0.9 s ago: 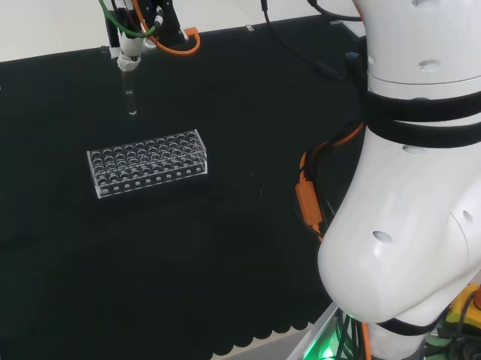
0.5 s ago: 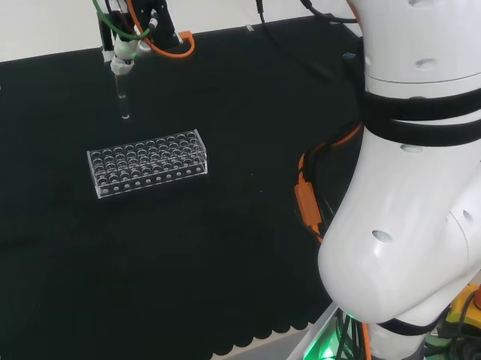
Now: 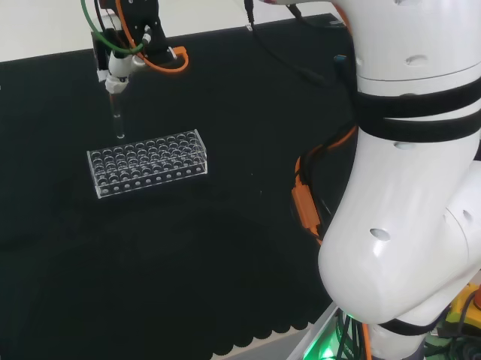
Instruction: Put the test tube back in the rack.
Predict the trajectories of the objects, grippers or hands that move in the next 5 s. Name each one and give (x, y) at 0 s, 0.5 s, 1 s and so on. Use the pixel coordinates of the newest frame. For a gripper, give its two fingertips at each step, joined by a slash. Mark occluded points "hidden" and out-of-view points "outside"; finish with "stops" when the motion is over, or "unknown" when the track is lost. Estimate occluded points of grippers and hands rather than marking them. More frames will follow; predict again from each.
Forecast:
clear test tube: (116, 112) (119, 121) (125, 121) (123, 121) (123, 123) (125, 126) (126, 128) (127, 131) (128, 136) (129, 140) (128, 143)
robot gripper: (115, 91)/(108, 83) (118, 101)/(111, 94) (123, 101)/(116, 93) (121, 101)/(114, 94) (121, 103)/(114, 96) (123, 105)/(116, 98) (124, 108)/(117, 100) (124, 111)/(118, 104) (125, 115)/(118, 108) (125, 120)/(119, 112) (124, 123)/(118, 115)

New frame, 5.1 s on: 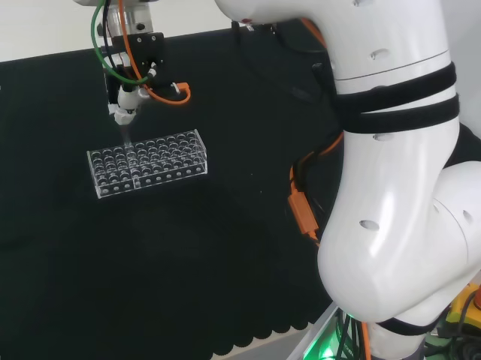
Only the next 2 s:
clear test tube: (128, 143) (130, 151) (131, 158) (129, 158) (127, 159)
robot gripper: (123, 123)/(117, 115) (126, 131)/(119, 124) (126, 138)/(120, 131) (123, 137)/(116, 128) (121, 133)/(108, 120)

